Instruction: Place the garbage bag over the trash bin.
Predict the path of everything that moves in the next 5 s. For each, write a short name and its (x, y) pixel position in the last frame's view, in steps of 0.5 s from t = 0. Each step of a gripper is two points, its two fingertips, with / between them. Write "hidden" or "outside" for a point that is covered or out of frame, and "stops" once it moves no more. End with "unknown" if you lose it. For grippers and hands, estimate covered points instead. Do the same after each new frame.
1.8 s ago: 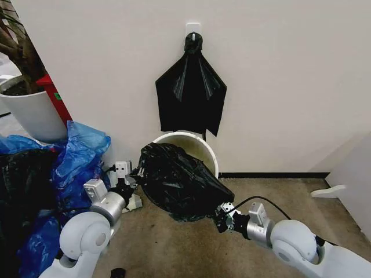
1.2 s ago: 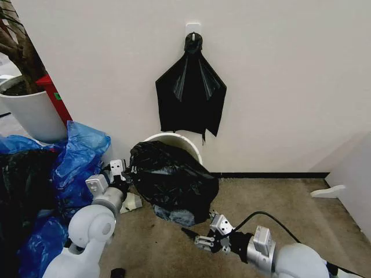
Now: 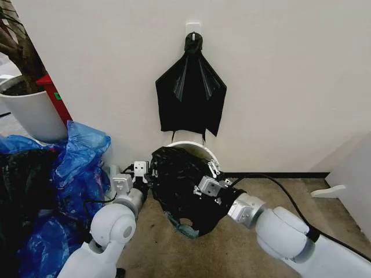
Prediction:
black garbage bag: (188, 190) (191, 191) (193, 192) (194, 194) (195, 195) (195, 196) (193, 193) (190, 193) (188, 194) (182, 187) (174, 173)
white trash bin: (187, 178) (189, 181) (192, 185) (194, 188) (195, 190) (195, 191) (193, 188) (193, 188) (192, 189) (187, 183) (180, 170)
robot's left gripper: (156, 164)/(156, 164) (162, 168)/(162, 168) (160, 167)/(160, 168) (168, 167)/(168, 168) (166, 164)/(166, 164) (169, 165)/(170, 165) (167, 164)/(168, 164) (163, 173)/(163, 173) (161, 173)/(161, 173) (156, 172)/(157, 172) (149, 166)/(150, 166)
robot's right gripper: (197, 161)/(186, 179) (196, 160)/(193, 164) (206, 153)/(206, 153) (219, 154)/(219, 154) (216, 161)/(216, 161) (215, 161)/(215, 161) (221, 159)/(215, 167) (233, 153)/(221, 160) (229, 159)/(220, 156) (225, 158)/(219, 151) (227, 169)/(215, 163)

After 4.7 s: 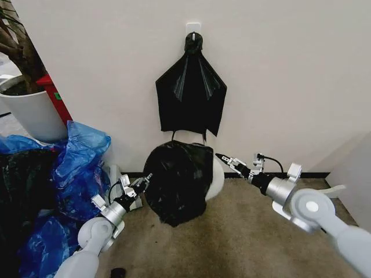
black garbage bag: (179, 181) (172, 167) (172, 166) (174, 166) (175, 166) (176, 166) (176, 166) (178, 165) (182, 164) (186, 170) (183, 176)
white trash bin: (184, 178) (177, 165) (178, 164) (180, 164) (182, 165) (183, 165) (183, 164) (185, 163) (188, 161) (190, 165) (185, 170)
robot's right gripper: (226, 162)/(217, 154) (220, 183)/(206, 179) (205, 187)/(190, 184) (198, 189)/(186, 187) (192, 187)/(182, 185) (190, 188)/(186, 187) (192, 190)/(192, 190) (204, 193)/(204, 193) (215, 192)/(215, 192) (212, 208)/(207, 208) (229, 214)/(214, 222)

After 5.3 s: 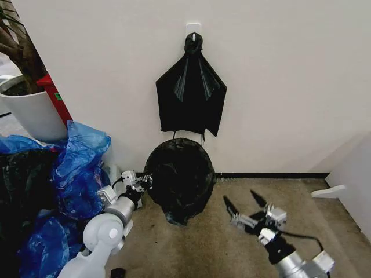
black garbage bag: (180, 180) (192, 182) (203, 186) (209, 190) (216, 193) (223, 197) (223, 199) (218, 197) (218, 201) (221, 202) (214, 203)
white trash bin: (180, 173) (192, 179) (202, 184) (208, 188) (215, 191) (222, 195) (222, 196) (217, 194) (217, 198) (220, 200) (213, 201)
robot's left gripper: (153, 170)/(154, 170) (164, 167)/(165, 167) (176, 169)/(177, 169) (177, 170)/(177, 170) (185, 174)/(186, 174) (189, 174)/(190, 174) (194, 174)/(195, 174) (185, 173)/(185, 173) (186, 176)/(186, 177) (193, 177)/(193, 177) (184, 175)/(184, 175)
robot's right gripper: (245, 195)/(225, 203) (220, 170)/(202, 170) (200, 180)/(194, 178) (202, 182)/(202, 181) (203, 179)/(203, 179) (209, 176)/(209, 176) (211, 177)/(211, 177) (203, 178)/(203, 178) (207, 174)/(207, 174) (215, 173)/(215, 173) (209, 182)/(209, 182)

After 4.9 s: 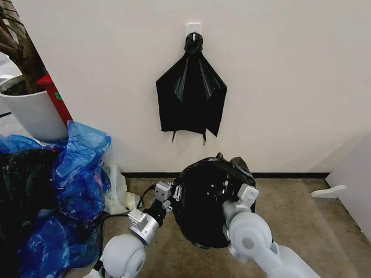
black garbage bag: (214, 202) (217, 209) (217, 204) (216, 200) (212, 197) (206, 195) (198, 192) (189, 188) (180, 181) (176, 177) (179, 176)
white trash bin: (213, 199) (216, 206) (215, 201) (215, 195) (211, 192) (205, 190) (198, 186) (188, 181) (180, 175) (177, 171) (180, 171)
robot's left gripper: (184, 175)/(184, 175) (187, 179)/(187, 179) (198, 180)/(198, 180) (190, 176)/(190, 176) (182, 176)/(182, 176) (174, 176)/(175, 176) (164, 174)/(164, 173) (160, 178)/(161, 178) (150, 181)/(151, 181) (148, 178)/(148, 178) (152, 177)/(153, 177)
robot's right gripper: (210, 180)/(210, 180) (199, 181)/(199, 181) (207, 177)/(207, 177) (204, 177)/(204, 177) (197, 177)/(197, 177) (192, 179)/(192, 179) (187, 176)/(187, 176) (210, 159)/(199, 160) (213, 201)/(196, 206) (210, 219)/(197, 218) (205, 212)/(192, 211)

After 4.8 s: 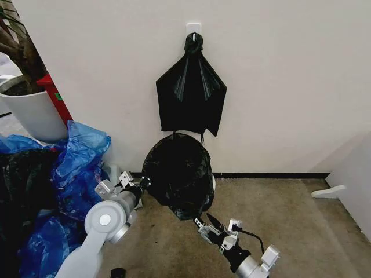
black garbage bag: (179, 175) (181, 177) (184, 178) (186, 180) (185, 180) (184, 180) (186, 182) (189, 189) (192, 197) (194, 202) (195, 205)
white trash bin: (179, 170) (181, 173) (186, 175) (188, 178) (188, 177) (187, 175) (189, 176) (192, 183) (194, 192) (197, 197) (198, 201)
robot's left gripper: (151, 177)/(151, 177) (152, 179)/(152, 179) (155, 182)/(155, 182) (156, 186)/(156, 186) (160, 183)/(160, 183) (157, 181)/(158, 181) (157, 182)/(157, 181) (160, 172)/(161, 172) (170, 178)/(170, 178) stops
robot's right gripper: (204, 213)/(192, 212) (205, 210)/(196, 208) (208, 211)/(207, 211) (213, 212)/(213, 212) (208, 224)/(208, 224) (208, 226)/(204, 230) (225, 215)/(212, 227) (255, 174)/(240, 178) (241, 162)/(228, 157) (239, 174)/(227, 168) (229, 171)/(223, 167)

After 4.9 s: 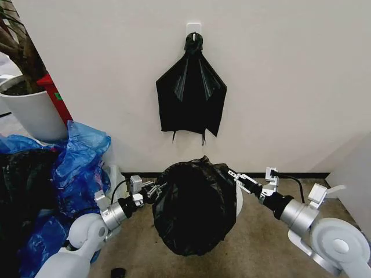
black garbage bag: (195, 206) (194, 204) (196, 205) (199, 205) (198, 199) (192, 196) (197, 192) (206, 187) (212, 185) stops
white trash bin: (198, 202) (197, 200) (199, 200) (203, 200) (202, 195) (195, 192) (199, 188) (206, 184) (212, 182) stops
robot's left gripper: (171, 178)/(171, 178) (170, 178)/(170, 178) (172, 177)/(172, 177) (175, 176)/(176, 177) (173, 172)/(173, 172) (167, 175)/(167, 175) (157, 166)/(157, 166) (177, 168)/(177, 168) (183, 166)/(183, 166) stops
robot's right gripper: (232, 171)/(225, 167) (225, 168)/(224, 167) (228, 166)/(228, 166) (238, 170)/(238, 170) (238, 172)/(237, 172) (253, 162)/(244, 159) (231, 158)/(211, 158) (206, 179)/(196, 177) (200, 188)/(200, 188) (195, 195)/(194, 195) (195, 182)/(195, 182)

